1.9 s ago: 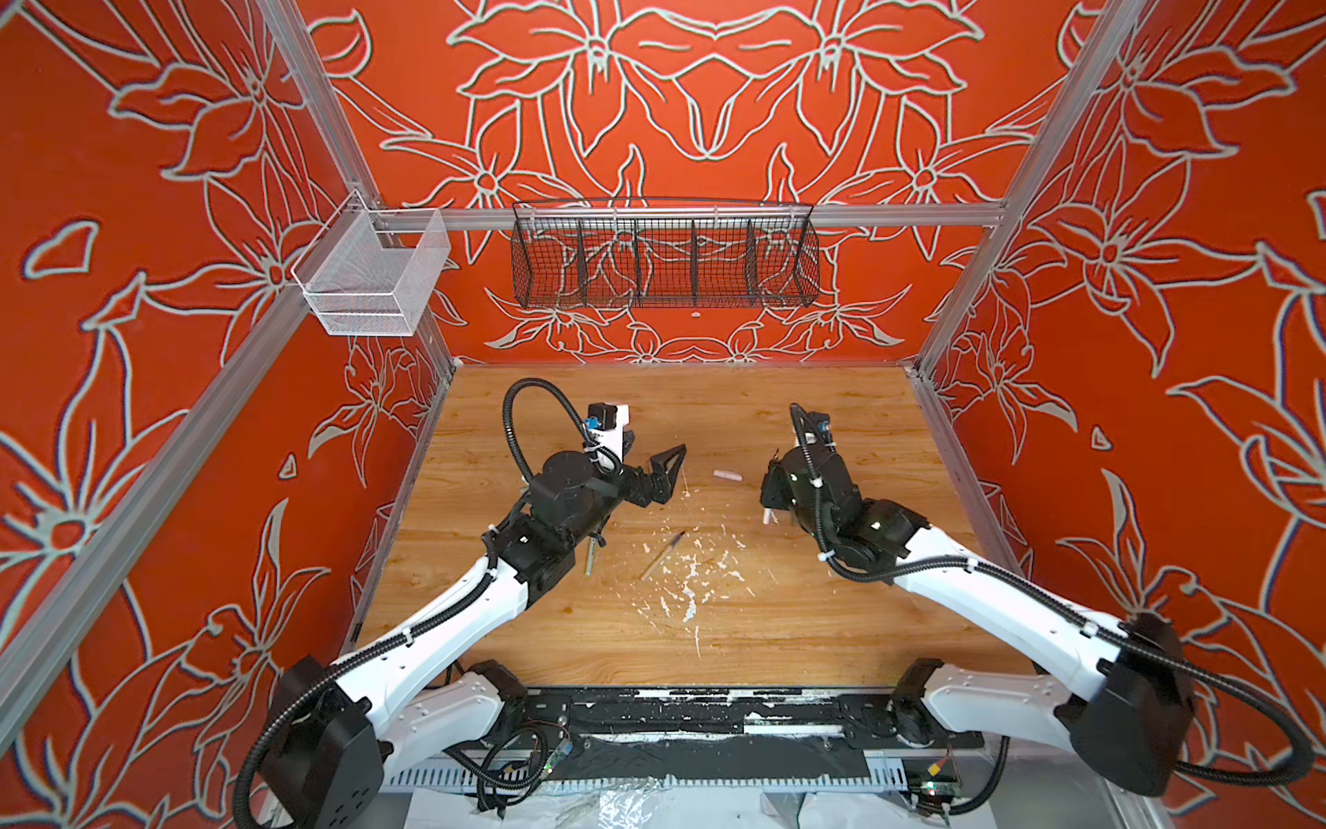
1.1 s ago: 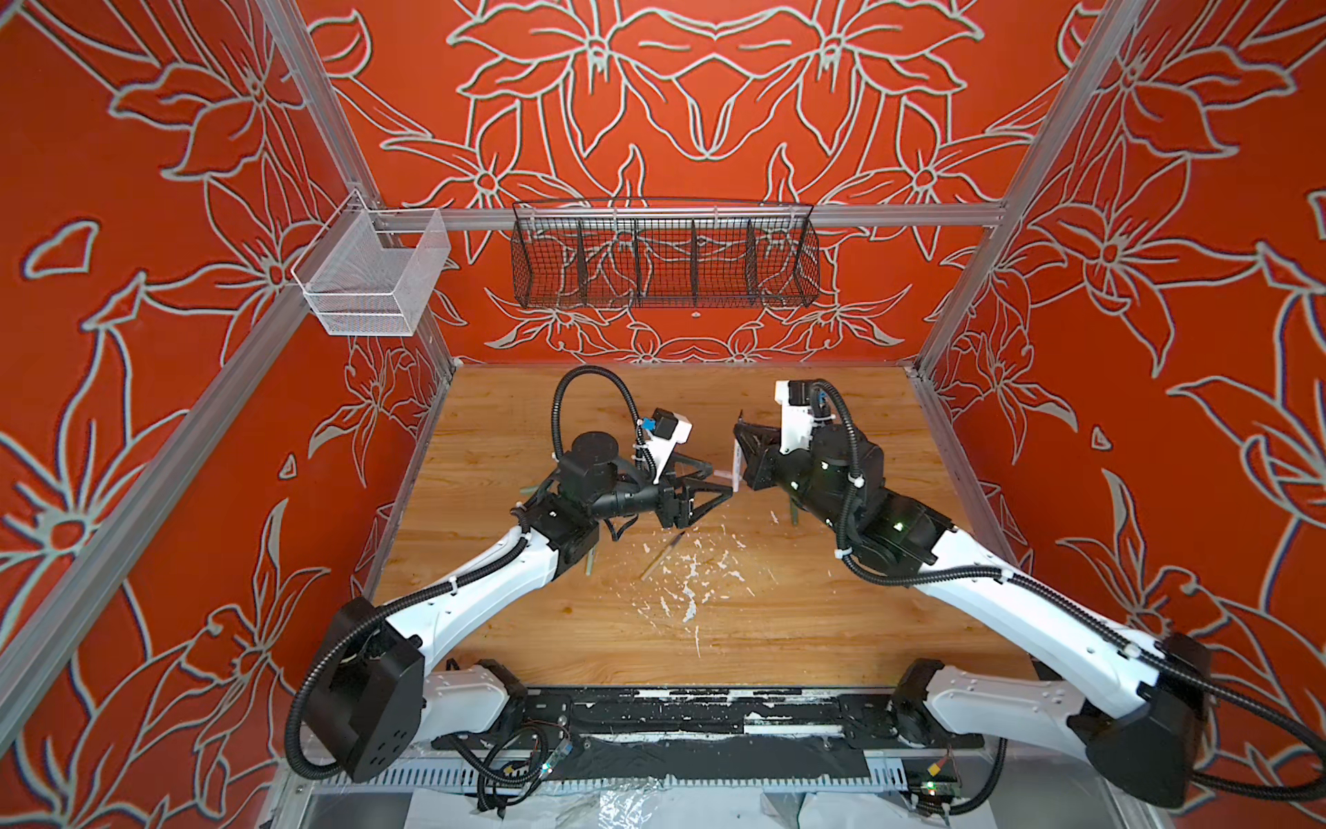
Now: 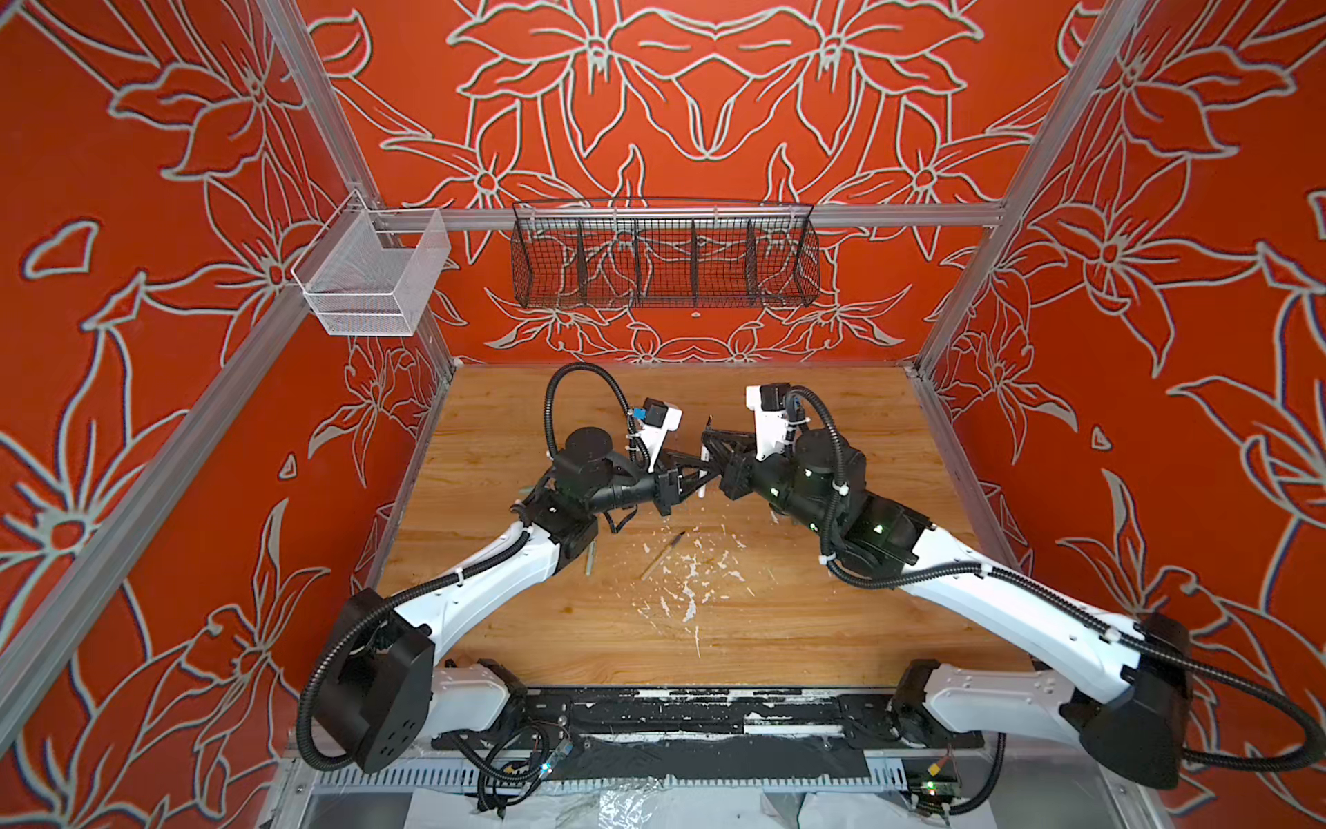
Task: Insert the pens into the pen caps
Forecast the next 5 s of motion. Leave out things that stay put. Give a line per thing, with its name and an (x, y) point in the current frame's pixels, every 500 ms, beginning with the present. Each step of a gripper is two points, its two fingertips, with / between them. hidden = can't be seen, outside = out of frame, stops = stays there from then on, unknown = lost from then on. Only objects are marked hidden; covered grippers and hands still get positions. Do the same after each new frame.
right gripper: (702, 435)/(704, 444) (730, 443)/(732, 456) (750, 452)/(752, 468) (736, 461)/(743, 473) (722, 466)/(731, 475) (728, 480)/(742, 482) stops

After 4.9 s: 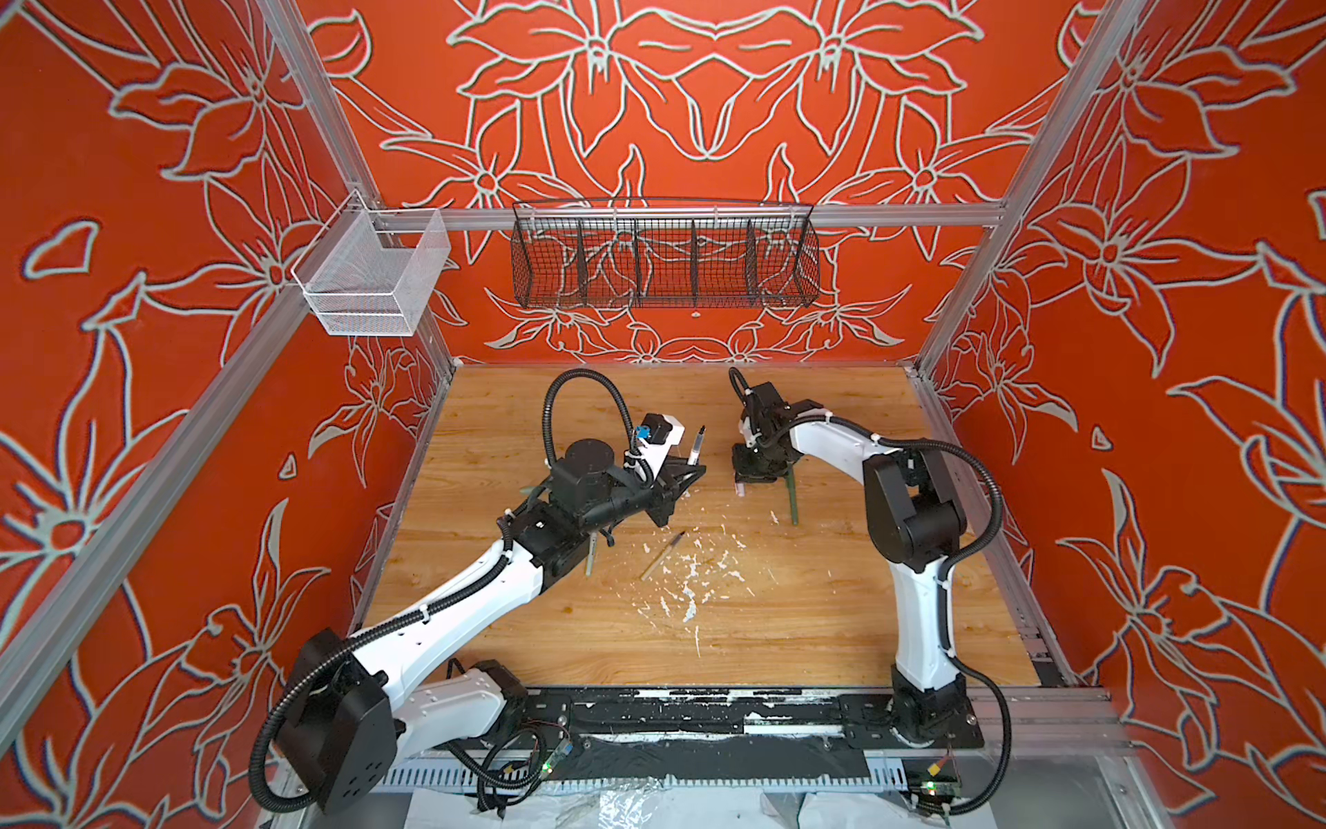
pink pen cap: (740, 487) (738, 484) (738, 484) (738, 485) (738, 484) (739, 483) (738, 482) (738, 479) (738, 479) (741, 461) (747, 433)
right gripper: (736, 479)/(748, 479) (731, 479)/(745, 479) (729, 478)/(744, 478) (729, 477)/(744, 477) (729, 477)/(744, 477) (729, 477)/(744, 477) (728, 477)/(743, 477) (726, 475)/(740, 475) (728, 475)/(738, 475) (734, 457)/(741, 460) (742, 431)/(745, 439)

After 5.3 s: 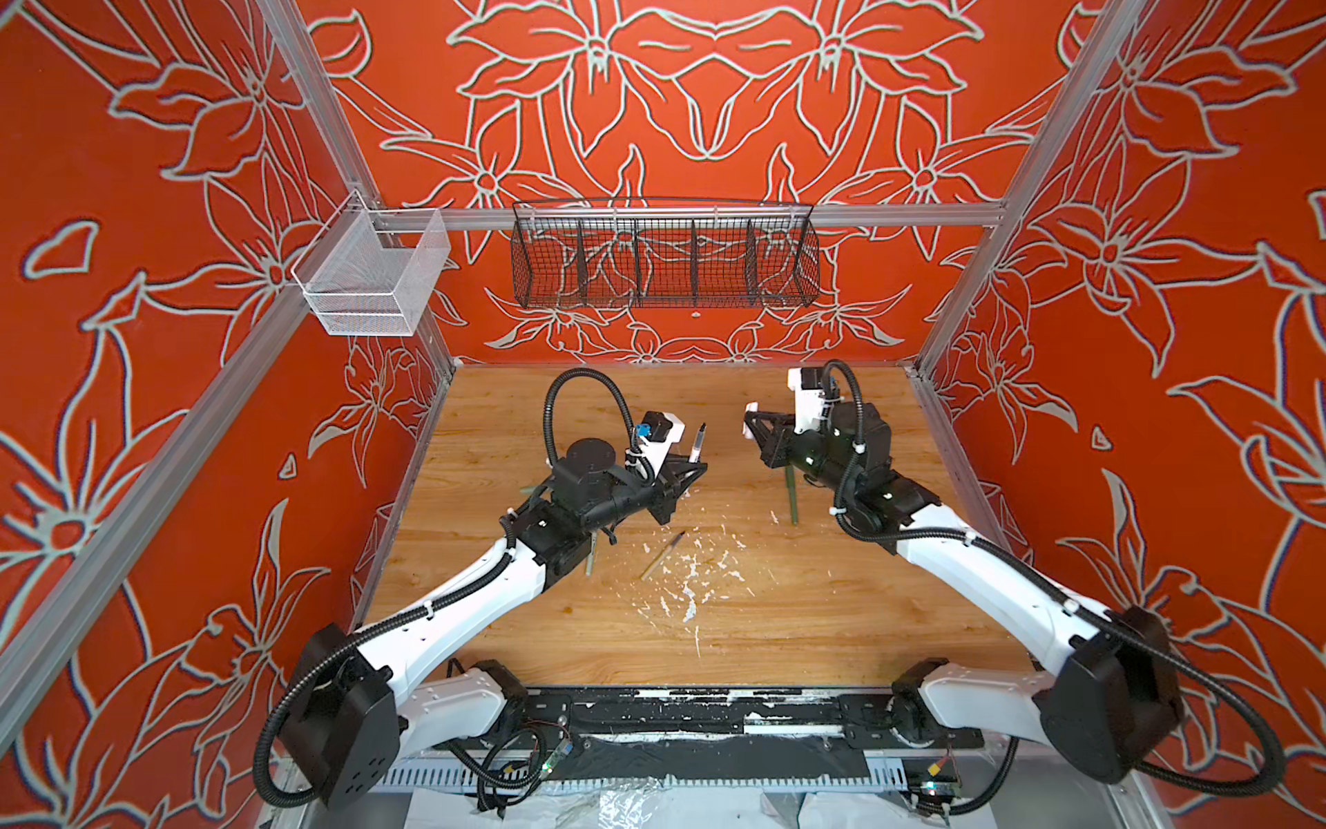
pink pen cap: (750, 419) (733, 410) (726, 409) (721, 410) (721, 413) (719, 421) (717, 431) (711, 437) (704, 435) stops
right gripper: (746, 417)/(748, 427) (729, 406)/(731, 415) (721, 405)/(724, 413) (717, 406)/(719, 414) (717, 408)/(719, 416) (715, 414)/(717, 423) (713, 425)/(715, 433) (706, 437)/(709, 446) (733, 431)/(723, 444) (706, 408)/(698, 419) (706, 409)/(698, 419)

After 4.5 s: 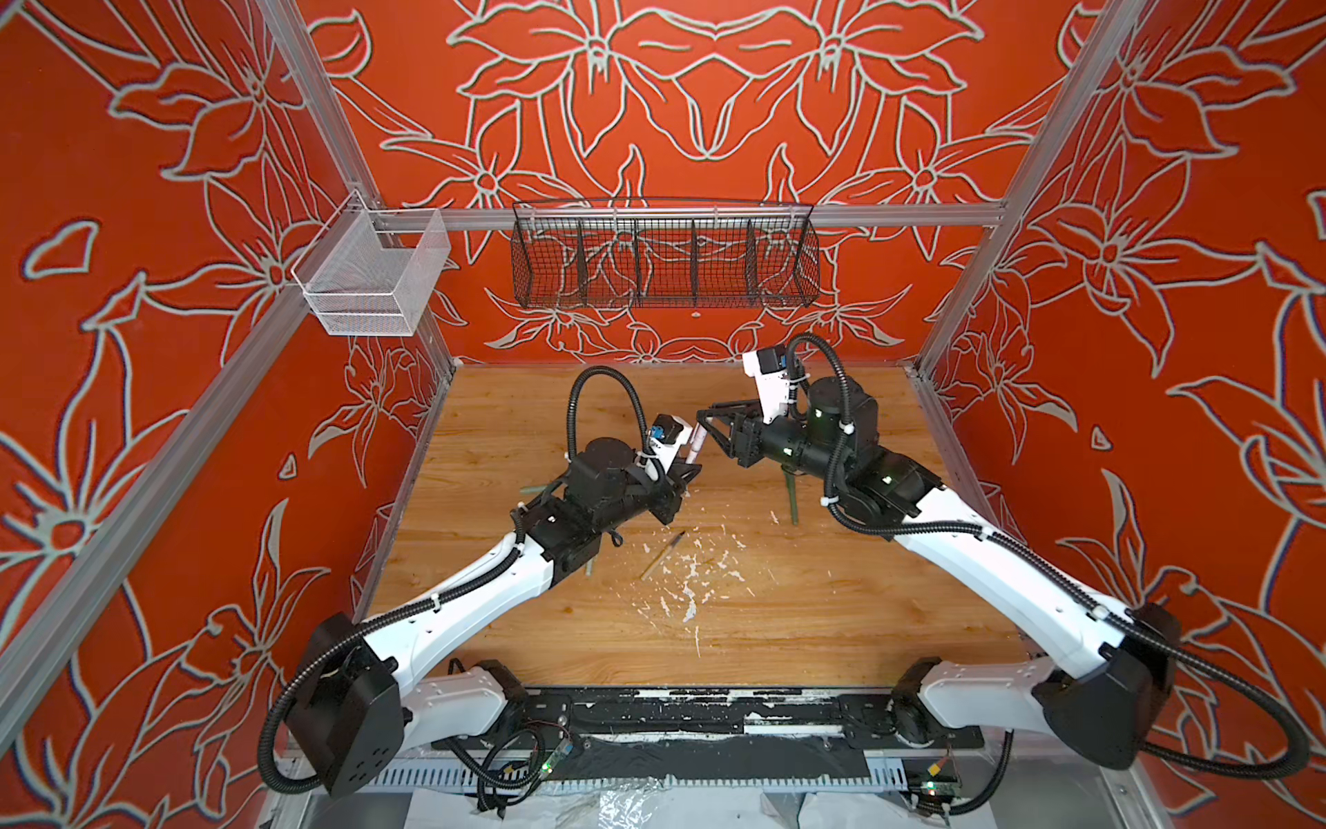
pink pen: (690, 456) (692, 452) (696, 448) (704, 439) (706, 431) (694, 441) (693, 440) (692, 431) (752, 408) (771, 485) (769, 491)
pink pen cap: (698, 435) (699, 433) (702, 429) (713, 419) (715, 408) (696, 417) (696, 414) (698, 404) (762, 375) (771, 456) hidden
left gripper: (694, 462)/(700, 468) (696, 459)/(703, 465) (700, 455)/(706, 461) (706, 450)/(713, 456) (711, 439)/(717, 446) (700, 448)/(709, 454) (696, 449)/(704, 457) (686, 441)/(717, 468) (677, 431)/(719, 456) (690, 435)/(700, 439) (689, 435)/(699, 439)
right gripper: (706, 408)/(698, 419) (706, 409)/(698, 419) (709, 410)/(701, 418) (719, 406)/(713, 417) (711, 417)/(709, 425) (729, 419)/(717, 433) (707, 428)/(698, 439) (692, 427)/(688, 435) (750, 398)/(752, 406) (767, 477)/(775, 481) (764, 483)/(773, 486)

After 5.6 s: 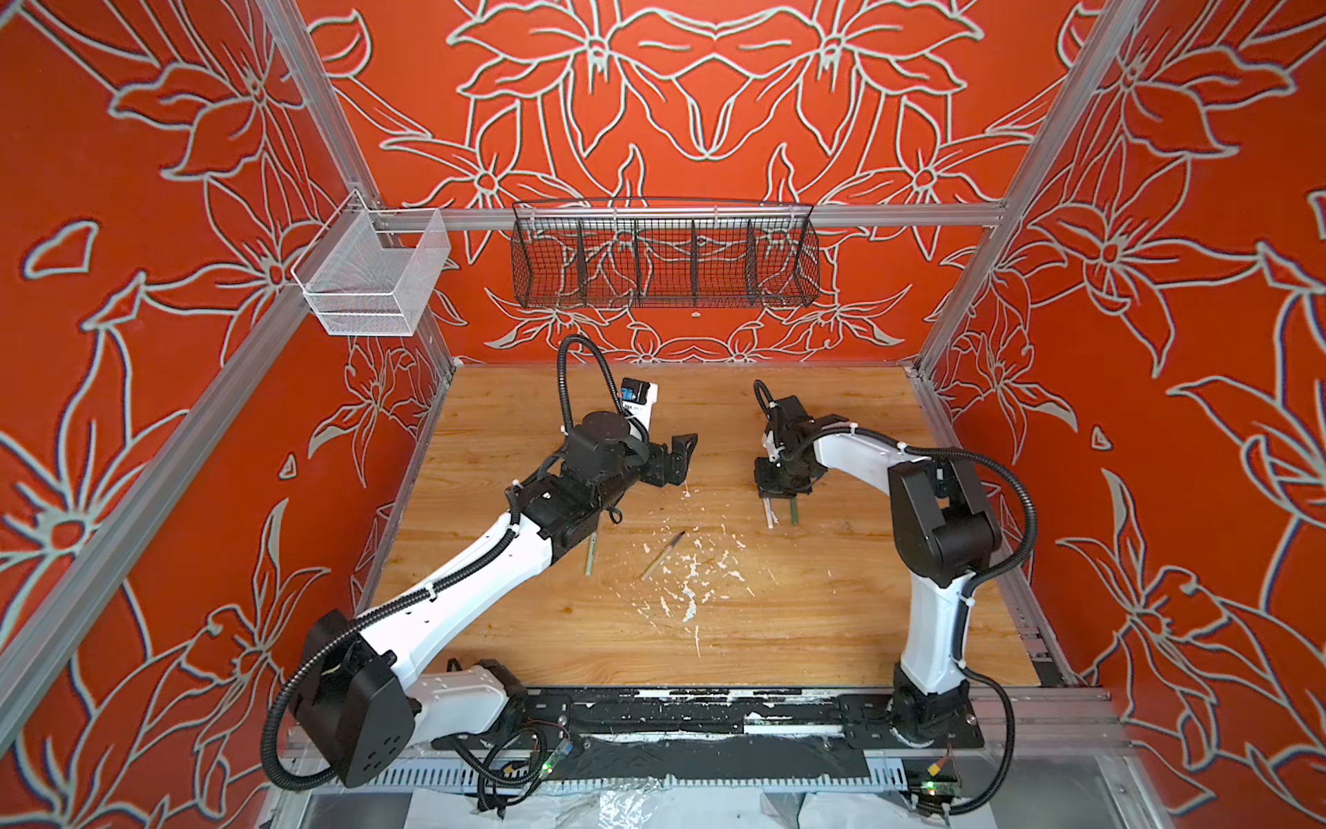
tan pen cap: hidden hidden hidden (646, 477) (646, 477) (646, 477) (671, 489) (722, 506) (733, 510) stops
left gripper: (688, 435)/(698, 439) (684, 439)/(693, 442) (663, 437)/(674, 440) (632, 423)/(643, 427) (633, 423)/(646, 427) (630, 423)/(642, 427) (632, 421)/(646, 425) (639, 427)/(651, 431) (649, 485)/(661, 492) (648, 565)/(663, 570) (647, 570)/(663, 578)
right gripper: (760, 491)/(771, 493) (762, 480)/(777, 483) (734, 469)/(746, 474) (661, 478)/(673, 484) (648, 473)/(659, 477) (642, 475)/(651, 477) (666, 488)/(675, 490) (716, 503)/(724, 507) (727, 497)/(737, 504) (732, 484)/(743, 502) (743, 503)/(758, 524)

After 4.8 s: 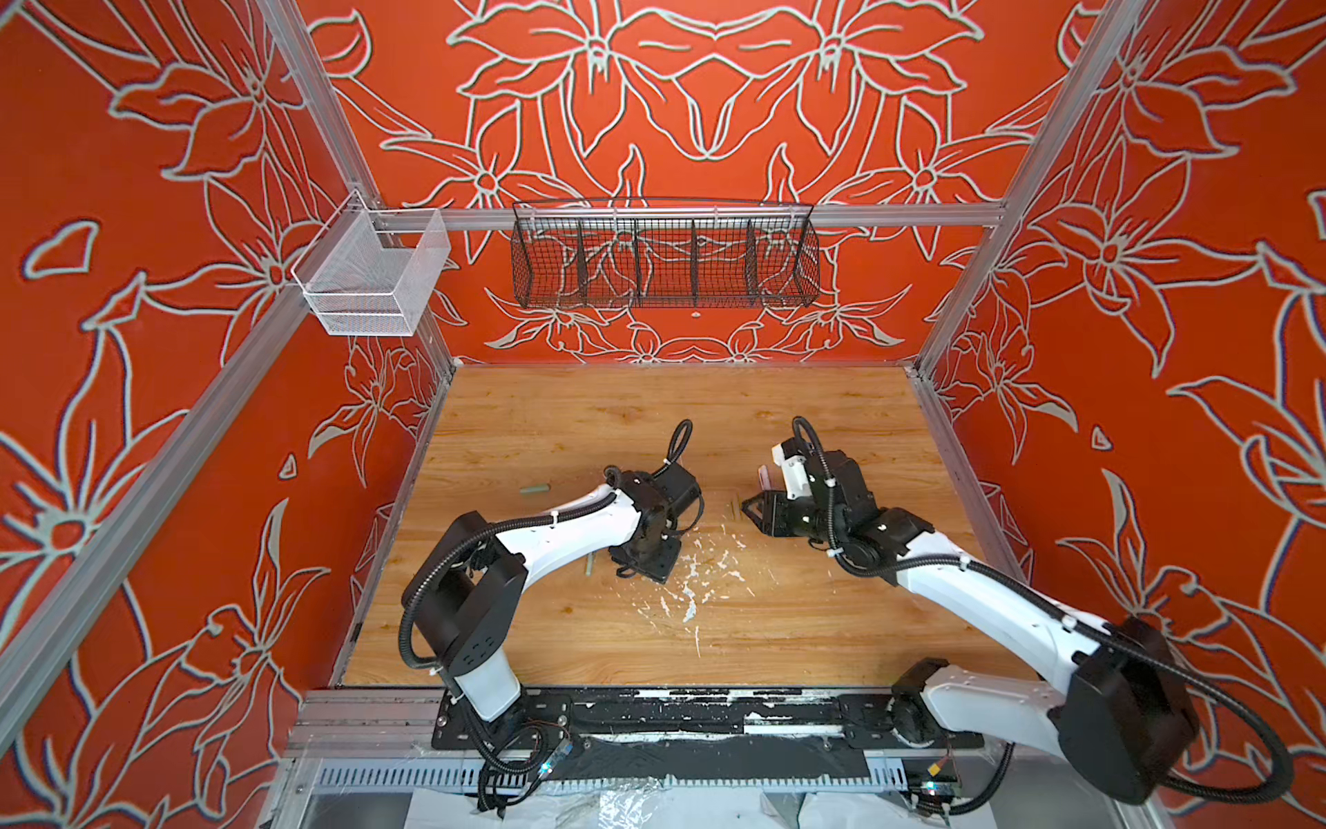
left gripper: (646, 570)/(663, 578) (649, 570)/(663, 578) (655, 568)/(665, 574) (657, 566)/(665, 572) (675, 542)/(682, 549) (688, 528)/(694, 535) (688, 528)/(694, 535) (686, 520)/(709, 539) (684, 523)/(705, 540) (685, 523)/(700, 536) (688, 520)/(696, 528)
right gripper: (742, 504)/(756, 524) (746, 502)/(760, 524) (748, 506)/(762, 528) (750, 504)/(765, 528) (729, 506)/(743, 525) (704, 502)/(719, 516) (694, 502)/(702, 512) (690, 502)/(694, 510) stops

